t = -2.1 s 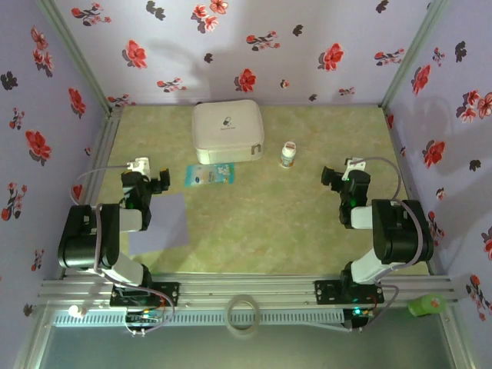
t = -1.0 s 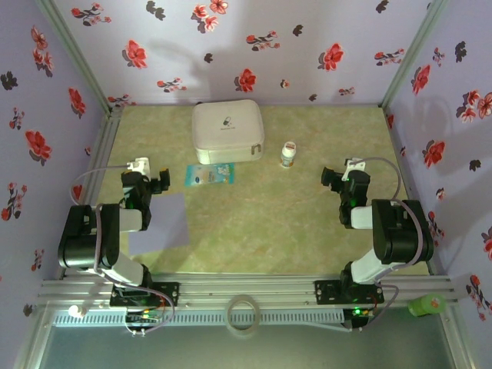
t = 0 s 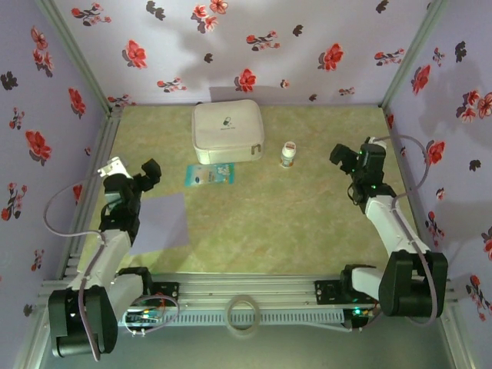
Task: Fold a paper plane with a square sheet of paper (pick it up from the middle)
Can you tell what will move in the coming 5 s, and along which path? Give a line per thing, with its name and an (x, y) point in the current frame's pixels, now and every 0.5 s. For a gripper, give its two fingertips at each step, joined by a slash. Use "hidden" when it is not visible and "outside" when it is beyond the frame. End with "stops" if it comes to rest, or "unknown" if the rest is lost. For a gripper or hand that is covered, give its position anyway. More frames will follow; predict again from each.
lavender square sheet of paper: (157, 223) (157, 223) (163, 224) (171, 225) (175, 226) (175, 226) (203, 220) (233, 216) (237, 216) stops
robot's left gripper: (127, 173)/(150, 160) (153, 208)/(172, 194) (160, 222)/(183, 211) (189, 225)/(214, 218) (182, 212)/(209, 206) (165, 227)/(191, 224) (193, 222)/(219, 221) (228, 217)/(253, 214) (225, 209)/(250, 210) stops
robot's right gripper: (340, 150)/(364, 163) (297, 166)/(315, 177) (280, 172)/(298, 179) (276, 178)/(294, 184) (268, 187)/(286, 193) (263, 191)/(282, 197) (266, 189)/(285, 195) (282, 193)/(304, 203) (283, 201)/(302, 214) stops

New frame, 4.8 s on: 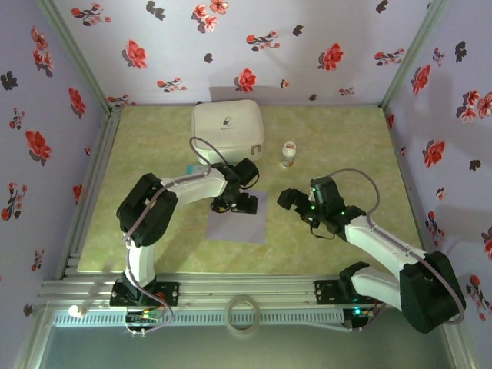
lavender square sheet of paper: (237, 216) (238, 217) (238, 217) (238, 217) (238, 217) (238, 217) (239, 215) (243, 214) (260, 205) (267, 202) (263, 206)
robot's left gripper: (225, 209)/(250, 211) (226, 211)/(252, 214) (226, 209)/(252, 212) (228, 212)/(254, 214) (227, 213)/(253, 215) (228, 213)/(252, 215) (231, 212)/(250, 214) (237, 211)/(247, 212) (255, 202)/(263, 202) (271, 198)/(277, 195) (261, 207)/(268, 204)
robot's right gripper: (281, 200)/(300, 213) (280, 199)/(299, 211) (280, 196)/(299, 209) (280, 198)/(300, 210) (280, 199)/(300, 211) (283, 196)/(303, 208) (286, 196)/(307, 207) (291, 193)/(313, 205) (305, 189)/(327, 204) (299, 182)/(319, 196) (291, 180)/(306, 192)

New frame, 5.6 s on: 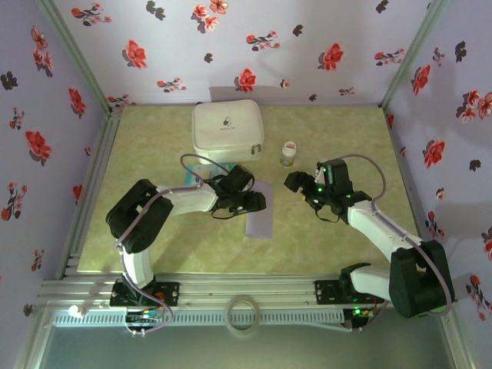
robot's right gripper: (286, 182)/(301, 195) (283, 184)/(297, 195) (283, 188)/(292, 196) (278, 201)/(281, 203) (276, 201)/(279, 204) (274, 202)/(275, 203) (270, 208)/(270, 208) (268, 211)/(268, 211) (269, 210)/(269, 210) (269, 210)/(270, 210) (270, 202)/(273, 204)

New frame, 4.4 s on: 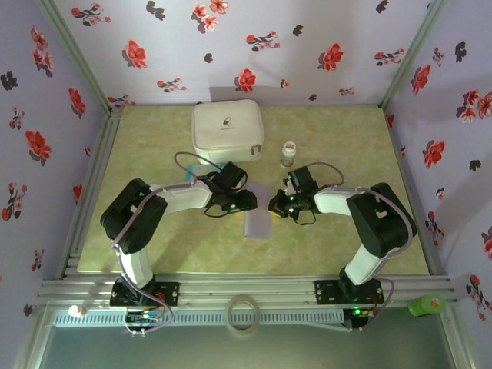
robot's right gripper: (269, 210)/(270, 210) (269, 205)/(271, 207) (286, 196)/(289, 198) (287, 198)/(290, 200) (286, 198)/(290, 200) (287, 198)/(290, 201) (286, 198)/(290, 201) (286, 198)/(290, 201) (286, 198)/(290, 201) (286, 198)/(290, 201) (281, 200)/(283, 201)

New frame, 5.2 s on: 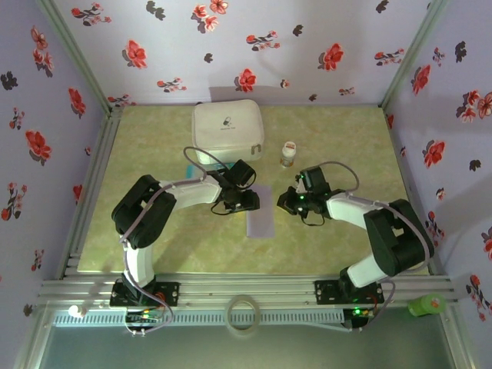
robot's left gripper: (244, 209)/(255, 207) (244, 209)/(255, 207) (244, 209)/(255, 207) (244, 208)/(256, 206) (249, 193)/(253, 192) (259, 202)/(259, 202) (255, 206)/(256, 206) (250, 209)/(252, 208) (259, 208)/(259, 208) (254, 216)/(254, 216) (260, 214)/(260, 214)
robot's right gripper: (278, 204)/(278, 205) (269, 205)/(269, 205) (268, 209)/(268, 209) (270, 209)/(270, 209) stops

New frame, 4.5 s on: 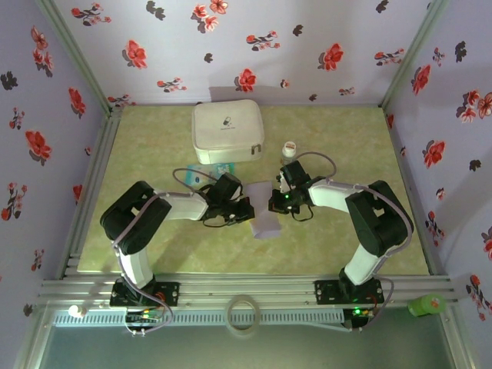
robot's left gripper: (254, 216)/(254, 216) (260, 214)/(260, 214) (257, 221)/(257, 221) (262, 222)/(262, 222) (259, 228)/(259, 228) (263, 231)/(263, 231) (257, 237)/(257, 237) (258, 209)/(259, 209) (257, 199)/(258, 199) (254, 202)/(254, 202) (259, 194)/(260, 194)

